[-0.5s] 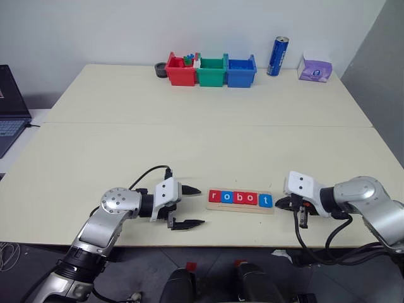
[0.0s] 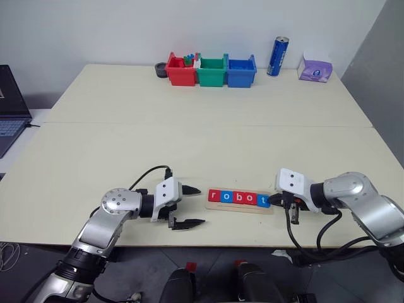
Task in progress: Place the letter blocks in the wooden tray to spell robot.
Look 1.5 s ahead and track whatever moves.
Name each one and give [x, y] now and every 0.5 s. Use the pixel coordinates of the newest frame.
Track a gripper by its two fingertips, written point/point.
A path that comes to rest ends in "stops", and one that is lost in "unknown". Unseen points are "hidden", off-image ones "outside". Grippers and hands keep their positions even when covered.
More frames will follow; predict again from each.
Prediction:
left gripper: [201, 192]/[206, 221] [200, 189]/[205, 218] [198, 187]/[204, 215] [191, 184]/[198, 211]
right gripper: [267, 199]/[268, 201] [267, 196]/[268, 203] [268, 192]/[268, 205] [269, 184]/[267, 209]

